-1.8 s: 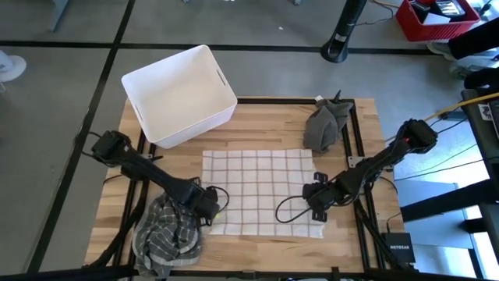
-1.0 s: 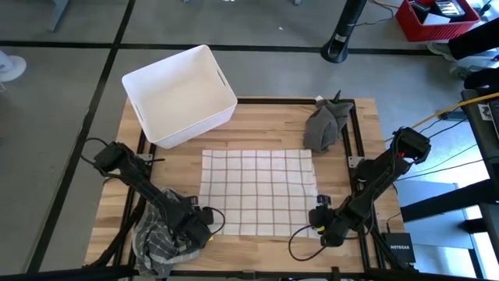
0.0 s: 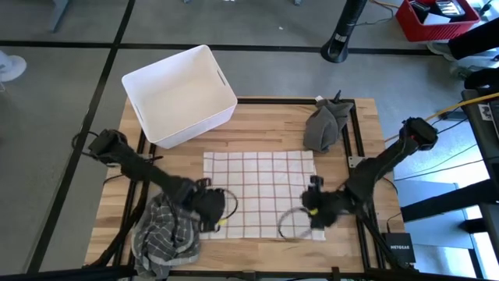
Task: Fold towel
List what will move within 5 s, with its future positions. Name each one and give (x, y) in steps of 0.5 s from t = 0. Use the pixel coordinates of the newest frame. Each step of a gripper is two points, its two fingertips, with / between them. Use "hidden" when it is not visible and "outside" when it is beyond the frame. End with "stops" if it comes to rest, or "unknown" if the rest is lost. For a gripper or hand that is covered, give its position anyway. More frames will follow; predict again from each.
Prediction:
white checked towel: (260, 195) (260, 195) (260, 195) (260, 195) (258, 196) (257, 196) (257, 196) (257, 195) (257, 191) (257, 185) (257, 181)
robot's left gripper: (216, 201)/(216, 212) (212, 187)/(212, 198) (210, 186)/(210, 197) (209, 186)/(209, 197) (210, 188)/(210, 199) (207, 187)/(207, 198) (206, 187)/(206, 198) (204, 188)/(204, 195) (205, 191)/(205, 191) (205, 188)/(205, 188) (203, 160)/(203, 160)
robot's right gripper: (300, 208)/(300, 196) (306, 196)/(306, 183) (310, 202)/(310, 189) (311, 198)/(311, 186) (309, 201)/(308, 188) (310, 198)/(310, 185) (311, 198)/(310, 185) (312, 194)/(312, 187) (312, 193)/(312, 191) (311, 187)/(311, 186) (309, 156)/(309, 155)

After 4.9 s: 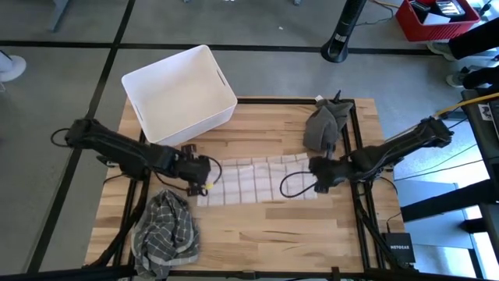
white checked towel: (257, 180) (256, 184) (254, 188) (251, 192) stops
robot's left gripper: (204, 169)/(204, 169) (203, 154)/(203, 154) (199, 208)/(199, 209) (197, 213)/(197, 218) (224, 191)/(224, 198) (227, 194)/(227, 201) (242, 184)/(242, 191) (266, 185)/(267, 192) (269, 188)/(269, 195) stops
robot's right gripper: (309, 164)/(309, 164) (304, 153)/(304, 152) (309, 199)/(309, 199) (317, 211)/(316, 204) (304, 192)/(310, 182) (301, 192)/(308, 186) (304, 196)/(311, 191) (302, 191)/(309, 188) (298, 191)/(305, 189) (296, 192)/(300, 190) (294, 191)/(294, 191)

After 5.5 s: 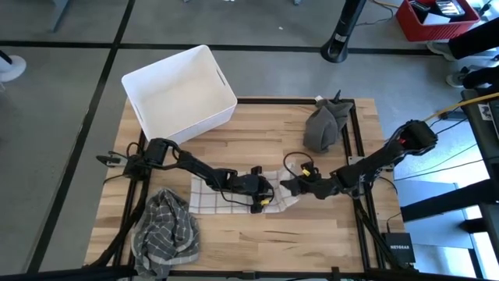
robot's left gripper: (272, 189)/(272, 196) (248, 189)/(248, 196) (260, 192)/(261, 198) (235, 194)/(235, 201) (236, 199)/(237, 206) (227, 199)/(228, 206) (219, 200)/(221, 207) (217, 203)/(219, 210) (215, 206)/(216, 213) (220, 202)/(221, 209) (219, 186)/(221, 192)
robot's right gripper: (280, 183)/(280, 182) (278, 182)/(279, 182) (269, 184)/(269, 183) (261, 187)/(262, 186) (246, 194)/(247, 193) (240, 192)/(240, 192) (235, 192)/(236, 191) (234, 190)/(235, 190) (233, 191)/(237, 190) (233, 201)/(236, 194) (262, 201)/(263, 191)

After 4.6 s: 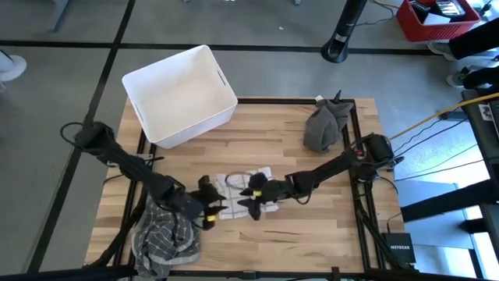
white checked towel: (246, 193) (247, 192) (248, 190) (252, 181) (263, 158) (273, 135) (276, 142) (278, 149) (279, 144) (280, 133) (281, 130)
robot's left gripper: (227, 198)/(228, 206) (217, 188)/(219, 194) (228, 187)/(231, 194) (235, 194)/(237, 201) (234, 172)/(237, 178) (233, 176)/(236, 182) (234, 177)/(236, 184) (233, 179)/(236, 186) (233, 179)/(236, 186) (233, 178)/(236, 185) (230, 189)/(232, 197)
robot's right gripper: (239, 203)/(241, 195) (264, 199)/(264, 189) (263, 194)/(264, 184) (273, 166)/(275, 157) (261, 182)/(263, 173) (273, 144)/(275, 136) (267, 155)/(271, 148) (278, 163)/(279, 154) (274, 149)/(280, 143) (274, 120)/(280, 114) (271, 151)/(273, 143)

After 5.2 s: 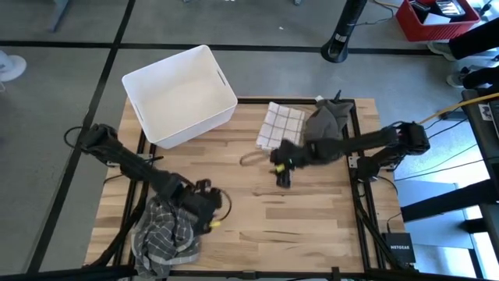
grey checked towel: (166, 233) (166, 233) (166, 233) (164, 234) (164, 234) (165, 234) (177, 231) (189, 225) (201, 219) (213, 213) (215, 212)
robot's left gripper: (217, 208)/(217, 216) (190, 257)/(190, 264) (178, 260)/(179, 264) (165, 256)/(165, 268) (165, 251)/(166, 262) (161, 250)/(162, 261) (188, 238)/(188, 239) (222, 198)/(222, 198) (241, 187)/(241, 188) (247, 186)/(247, 187) (247, 185)/(247, 185)
robot's right gripper: (270, 174)/(271, 164) (273, 199)/(274, 189) (273, 201)/(275, 191) (273, 200)/(275, 191) (273, 199)/(275, 190) (273, 198)/(275, 188) (268, 202)/(268, 192) (261, 190)/(262, 179) (266, 190)/(266, 179) (269, 199)/(270, 190) (269, 213)/(271, 204)

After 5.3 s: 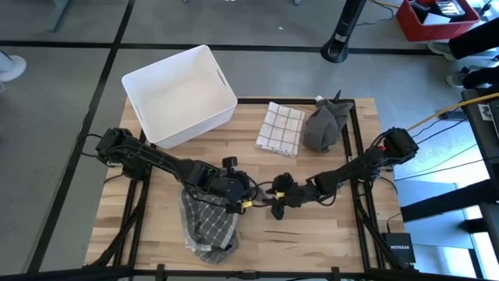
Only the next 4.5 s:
grey checked towel: (215, 212) (216, 211) (218, 211) (221, 208) (232, 200) (235, 190) (234, 191) (236, 188) (239, 184) (242, 180)
robot's left gripper: (247, 184)/(247, 185) (245, 185)/(246, 188) (214, 227)/(215, 236) (220, 224)/(220, 225) (215, 183)/(215, 183) (209, 175)/(210, 176) (196, 205)/(199, 211) (202, 207)/(204, 213) (208, 211)/(208, 212) (203, 178)/(203, 178)
robot's right gripper: (262, 200)/(266, 192) (263, 193)/(263, 192) (266, 194)/(266, 193) (269, 194)/(269, 194) (282, 173)/(282, 172) (294, 163)/(294, 163) (299, 167)/(299, 167) (298, 167)/(298, 167) (297, 165)/(297, 165) (302, 134)/(302, 134)

